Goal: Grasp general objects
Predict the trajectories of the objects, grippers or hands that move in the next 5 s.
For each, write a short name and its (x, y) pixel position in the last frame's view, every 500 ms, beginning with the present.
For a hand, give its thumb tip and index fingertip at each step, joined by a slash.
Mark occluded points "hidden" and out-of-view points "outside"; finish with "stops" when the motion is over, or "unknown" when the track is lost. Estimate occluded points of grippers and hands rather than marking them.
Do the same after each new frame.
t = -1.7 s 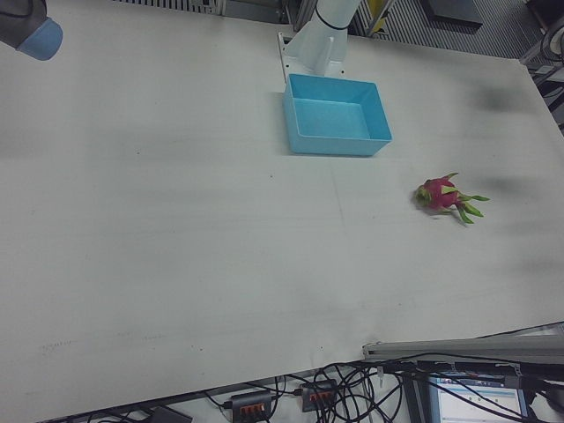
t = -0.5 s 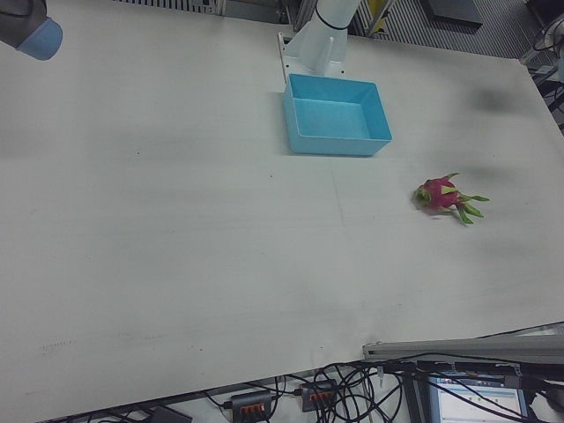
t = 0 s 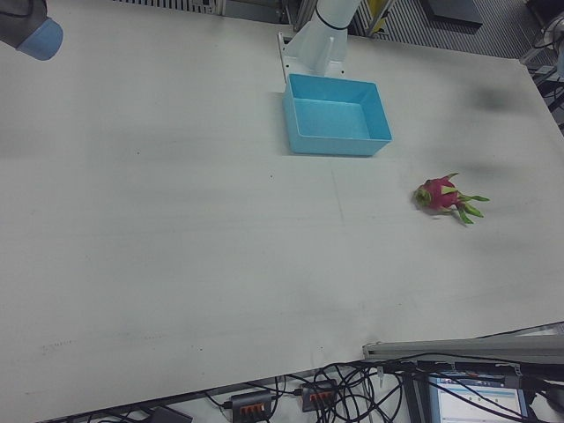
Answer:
white five-fingered robot hand: outside outside outside (502, 122)/(506, 158) (470, 142)/(476, 187) (456, 156)/(460, 203) (448, 162)/(452, 206) (440, 164)/(443, 205) (433, 167)/(434, 203) (427, 168)/(428, 203) (424, 169)/(426, 205)

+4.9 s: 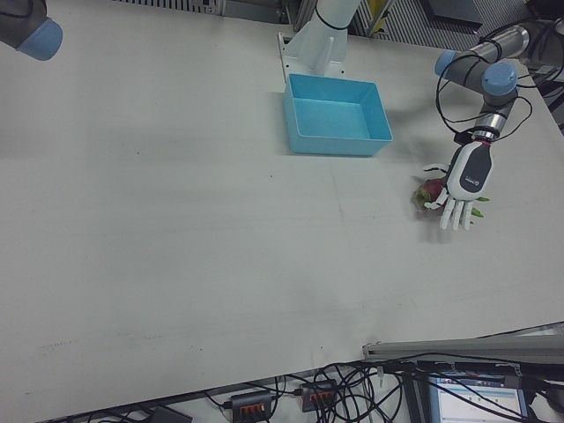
pink dragon fruit: (446, 196) (446, 196) (446, 195) (446, 195) (449, 193) (461, 183) (475, 173) (493, 160) (488, 135) (464, 100) (423, 77)
white five-fingered robot hand: (424, 169)/(426, 204) (424, 171)/(428, 207) (425, 173)/(430, 208) (426, 176)/(431, 208) (428, 177)/(433, 207) (440, 167)/(448, 200) (454, 155)/(463, 192) (474, 137)/(482, 179) (475, 107)/(475, 151) (460, 65)/(447, 110) (423, 43)/(404, 82)

